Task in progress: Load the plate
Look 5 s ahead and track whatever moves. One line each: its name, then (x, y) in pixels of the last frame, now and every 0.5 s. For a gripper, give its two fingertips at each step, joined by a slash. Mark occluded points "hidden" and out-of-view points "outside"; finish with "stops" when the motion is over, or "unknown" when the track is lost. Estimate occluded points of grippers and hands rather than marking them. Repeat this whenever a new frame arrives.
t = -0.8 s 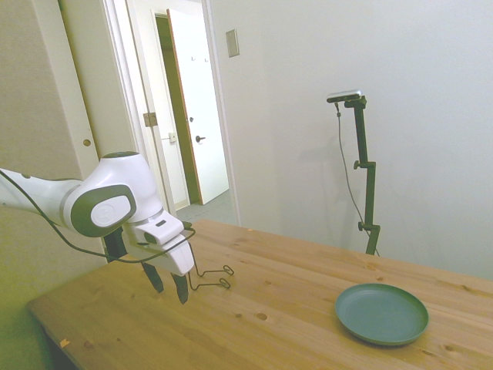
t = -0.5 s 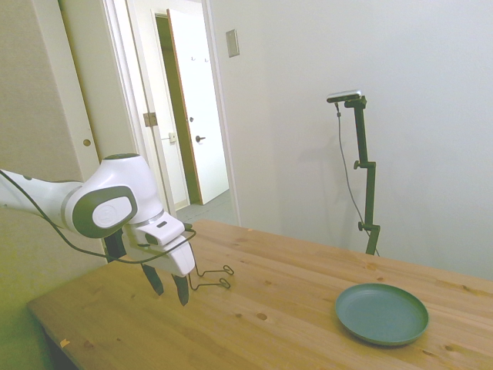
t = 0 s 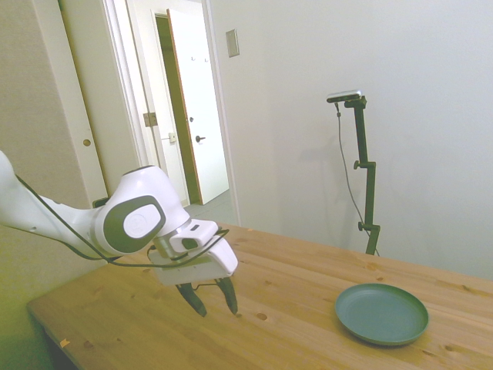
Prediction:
green plate: (381, 314) (381, 314) (381, 314) (381, 314) (381, 314) (384, 314) (387, 314) (392, 312) (406, 321) (345, 289) (268, 257)
gripper: (235, 310)/(206, 312) (298, 302)/(266, 316) (340, 297)/(309, 312) (364, 308)/(332, 323) (375, 311)/(343, 327) (379, 313)/(348, 330) (381, 319)/(353, 335) (372, 325)/(358, 333) (368, 329)/(366, 330) (315, 279)/(315, 279) (236, 228)/(236, 228)

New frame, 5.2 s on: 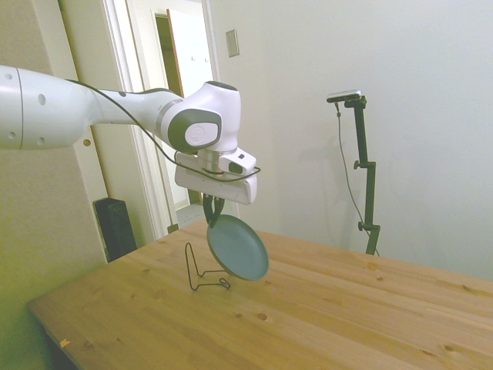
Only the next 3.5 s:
green plate: (237, 247) (210, 236) (204, 239) (198, 244) (197, 248) (198, 251) (201, 253) (205, 254)
gripper: (212, 223)/(212, 223) (190, 209)/(190, 209) (188, 210)/(188, 210) (184, 216)/(184, 216) (182, 217)/(182, 217) (184, 222)/(184, 222) (186, 224)/(186, 224) (192, 226)/(188, 224)

